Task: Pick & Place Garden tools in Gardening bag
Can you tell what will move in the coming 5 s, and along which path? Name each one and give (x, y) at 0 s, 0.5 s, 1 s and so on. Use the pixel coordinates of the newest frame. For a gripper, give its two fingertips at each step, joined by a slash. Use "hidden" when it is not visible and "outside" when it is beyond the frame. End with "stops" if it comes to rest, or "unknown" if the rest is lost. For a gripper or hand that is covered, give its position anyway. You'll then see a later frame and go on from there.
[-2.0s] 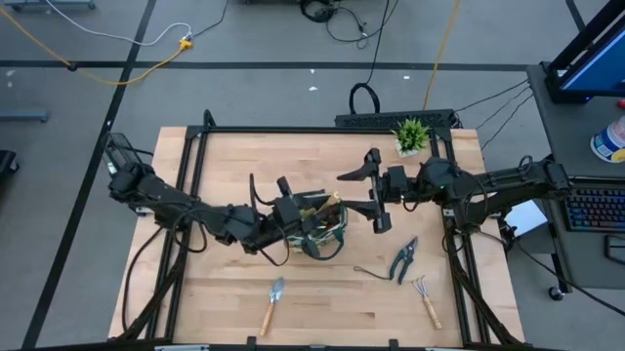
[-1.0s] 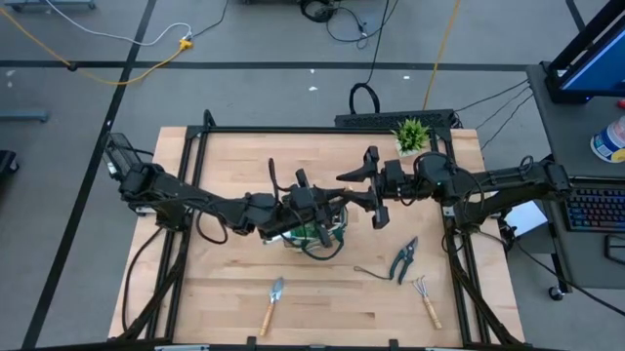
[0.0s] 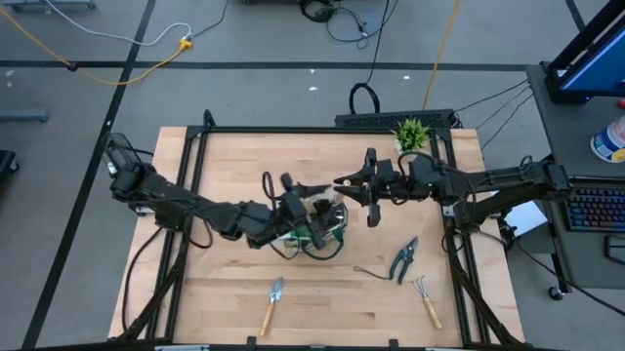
wooden-handled garden tool: (331, 195) (316, 204) (308, 206) (307, 201) (304, 199) (305, 201) (307, 204) (308, 206) (308, 208) stops
robot's left gripper: (332, 184)/(342, 203) (284, 177)/(300, 197) (274, 189)/(286, 210) (279, 189)/(290, 210) (280, 186)/(292, 205) (285, 185)/(295, 204) (286, 187)/(296, 205) (289, 194)/(298, 213) (290, 197)/(298, 216) (290, 198)/(298, 217) (290, 203)/(297, 223)
robot's right gripper: (334, 187)/(334, 183) (321, 202)/(321, 198) (302, 191)/(302, 188) (299, 193)/(298, 189) (294, 175)/(295, 172) (295, 182)/(296, 179) (300, 180)/(302, 177) (302, 183)/(304, 180) (306, 189)/(308, 186) (298, 203)/(300, 199) (294, 210)/(300, 199)

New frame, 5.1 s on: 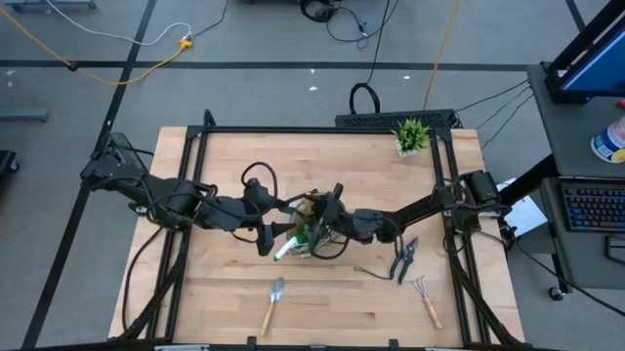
robot's left gripper: (290, 205)/(296, 225) (285, 235)/(287, 257) (278, 256)/(282, 273) (277, 283)/(284, 291) (260, 327)/(274, 335) (248, 327)/(257, 344) (254, 323)/(242, 343) (275, 303)/(256, 309) (274, 312)/(255, 311) (277, 322)/(259, 319) (283, 325)/(264, 323)
robot's right gripper: (294, 208)/(301, 195) (314, 207)/(319, 196) (364, 220)/(364, 220) (383, 228)/(383, 228) (384, 228)/(384, 228) (383, 228)/(383, 228) (382, 224)/(382, 224) (382, 217)/(382, 217) stops

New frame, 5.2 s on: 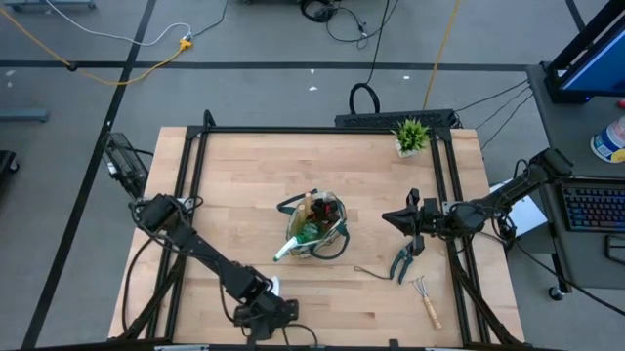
robot's left gripper: (284, 327)/(265, 328) (290, 321)/(272, 332) (291, 318)/(275, 332) (291, 318)/(275, 332) (291, 317)/(275, 332) (289, 319)/(274, 334) (289, 319)/(274, 334) (290, 319)/(275, 334) (290, 314)/(274, 327) (284, 319)/(280, 322) (275, 313)/(275, 313)

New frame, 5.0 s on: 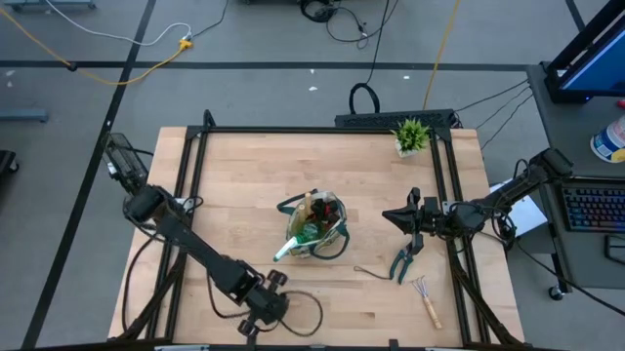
wooden-handled trowel: (269, 303) (272, 302) (272, 302) (272, 302) (272, 302) (270, 303) (267, 304) (287, 283) (307, 262) (320, 230) (321, 210)
robot's left gripper: (275, 313)/(275, 313) (280, 302)/(280, 302) (287, 292)/(287, 301) (291, 289)/(292, 308) (292, 287)/(295, 300) (290, 297)/(291, 301) (292, 298)/(293, 302) (318, 291)/(318, 296) (337, 237)/(337, 242) (345, 198)/(345, 203) (343, 199)/(342, 204)

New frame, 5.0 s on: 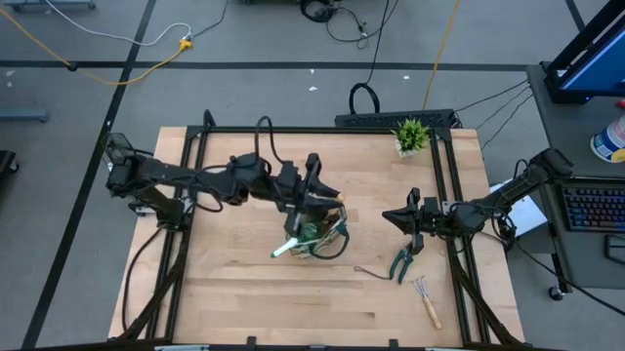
wooden-handled trowel: (321, 210) (311, 208) (301, 207) (301, 206) (307, 207) stops
robot's left gripper: (343, 199)/(342, 204) (337, 200)/(334, 205) (307, 193)/(305, 198) (312, 199)/(310, 203) (316, 198)/(314, 202) (316, 201)/(314, 205) (314, 203)/(311, 207) (314, 200)/(312, 205) (316, 194)/(311, 203) (312, 184)/(303, 197) (296, 180)/(283, 191)

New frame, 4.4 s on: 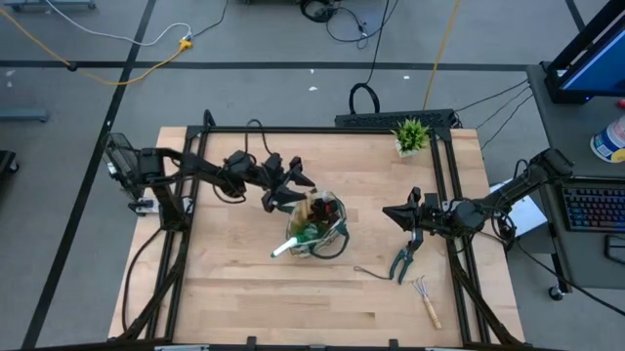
robot's left gripper: (314, 187)/(305, 199) (300, 178)/(288, 190) (288, 204)/(271, 211) (297, 214)/(283, 221) (298, 219)/(290, 230) (280, 212)/(274, 227) (274, 211)/(268, 225) stops
robot's right gripper: (383, 209)/(383, 209) (383, 209)/(383, 209) (383, 214)/(383, 214) (384, 237)/(384, 237) (394, 263)/(394, 263) (417, 301)/(417, 301) (435, 315)/(435, 315) (435, 315)/(441, 311) stops

